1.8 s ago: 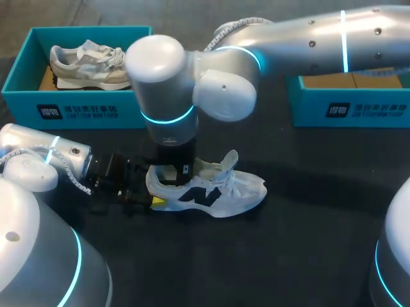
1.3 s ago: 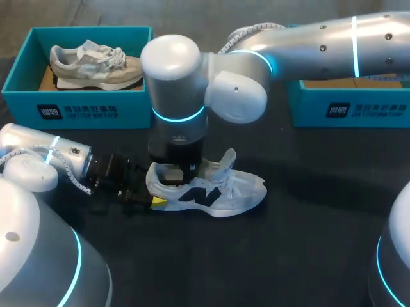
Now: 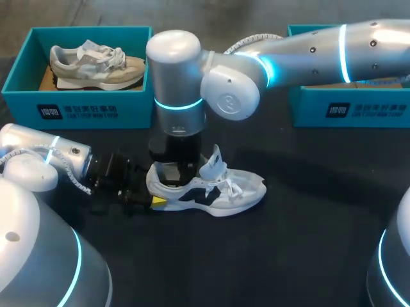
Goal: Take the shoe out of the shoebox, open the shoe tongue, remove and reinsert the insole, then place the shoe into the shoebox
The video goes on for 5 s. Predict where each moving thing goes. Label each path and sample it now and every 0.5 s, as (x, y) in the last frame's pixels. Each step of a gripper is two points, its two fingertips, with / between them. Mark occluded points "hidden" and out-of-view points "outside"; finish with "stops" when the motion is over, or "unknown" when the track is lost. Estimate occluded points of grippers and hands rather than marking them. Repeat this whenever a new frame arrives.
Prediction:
black insole: (206, 193) (206, 193) (207, 192) (207, 185) (201, 175) (187, 169) (183, 169) (184, 169) (184, 169) (183, 168) (180, 163)
robot's right gripper: (191, 191)/(192, 183) (192, 189)/(192, 189) (196, 188)/(196, 188) (204, 176)/(204, 176) (201, 163)/(201, 163) (185, 155)/(185, 155) (180, 157)/(180, 156) (175, 161)/(178, 148) (179, 160)/(180, 147) (176, 166)/(177, 155) (175, 164)/(175, 161)

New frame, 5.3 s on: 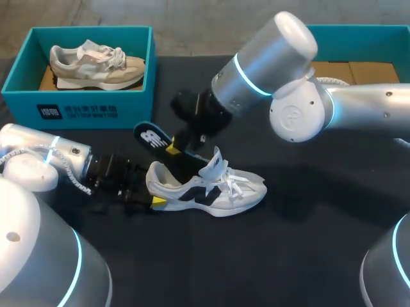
black insole: (179, 160) (177, 131) (177, 126) (177, 121) (176, 114) (172, 100) (185, 86) (210, 63) (234, 50) (255, 44) (258, 47)
robot's right gripper: (170, 151)/(170, 151) (166, 119)/(166, 118) (166, 101)/(166, 100) (167, 99)/(167, 99) (167, 100)/(167, 99) (162, 84)/(163, 83) (179, 69)/(180, 68) (204, 41)/(204, 41) (230, 23)/(231, 23) (254, 14)/(254, 13) (258, 20)/(258, 20)

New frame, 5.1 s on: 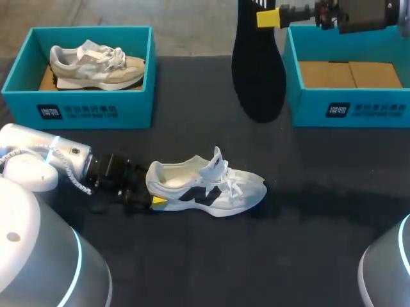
black insole: (258, 48) (272, 47) (281, 50) (280, 62) (280, 74) (281, 77) stops
robot's left gripper: (169, 178)/(166, 200) (169, 178)/(166, 200) (169, 178)/(166, 200) (169, 178)/(166, 200) (169, 178)/(166, 200) (169, 178)/(166, 200) (169, 178)/(166, 200) (169, 178)/(166, 200) (168, 176)/(164, 202) (163, 175)/(158, 202) (161, 171)/(154, 200)
robot's right gripper: (258, 20)/(258, 20) (265, 23)/(265, 23) (282, 11)/(282, 11) (277, 27)/(277, 27) (279, 40)/(279, 40) (281, 43)/(281, 43) stops

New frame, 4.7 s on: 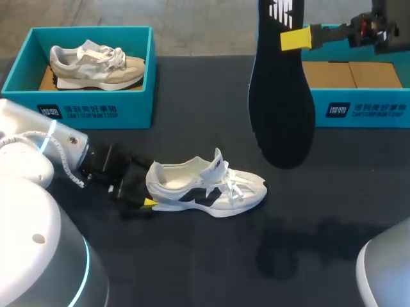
robot's left gripper: (161, 174)/(156, 202) (160, 170)/(154, 199) (160, 170)/(154, 198) (156, 167)/(150, 195) (160, 163)/(153, 191) (159, 159)/(151, 187) (159, 158)/(151, 186) (159, 158)/(151, 186) (159, 158)/(151, 186) (164, 156)/(156, 184) (185, 149)/(179, 176)

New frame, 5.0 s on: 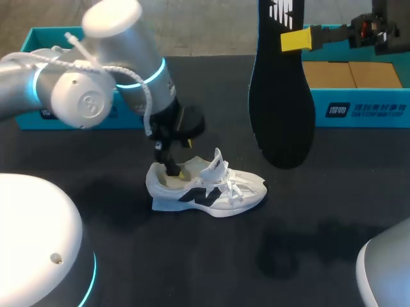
white sneaker with black logo: (206, 188) (206, 188) (206, 188) (205, 187) (203, 186) (197, 177) (197, 177) (206, 175) (219, 176) (221, 180) (221, 180)
robot's left gripper: (185, 149)/(179, 176) (206, 147)/(201, 172) (210, 153)/(206, 178) (205, 162)/(202, 175) (203, 171)/(202, 172) (199, 164)/(198, 164) (198, 165)/(197, 166) (212, 163)/(211, 163) (227, 168)/(226, 168) (233, 174)/(225, 171) (250, 152)/(218, 147)

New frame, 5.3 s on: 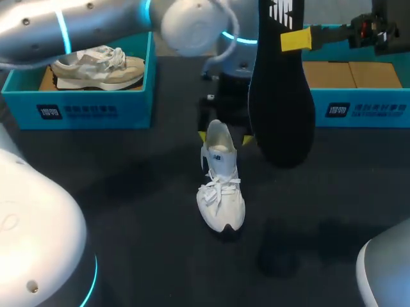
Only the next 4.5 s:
black insole: (282, 79) (282, 79) (286, 68) (296, 58) (292, 57) (284, 62) (278, 67) (270, 72) (253, 68) (230, 65)
robot's left gripper: (240, 141)/(206, 138) (235, 140)/(200, 141) (230, 127)/(195, 134) (220, 104)/(187, 118) (213, 83)/(190, 107) (204, 76)/(191, 105) (202, 62)/(195, 92) (206, 52)/(207, 83) (210, 51)/(212, 80) (213, 47)/(219, 76)
robot's right gripper: (282, 44)/(282, 44) (282, 44)/(282, 44) (289, 30)/(289, 30) (307, 15)/(307, 15) (297, 19)/(297, 20) (282, 28)/(282, 29) (284, 24)/(284, 24) (275, 42)/(275, 43) (259, 39)/(259, 40) (231, 37)/(231, 37)

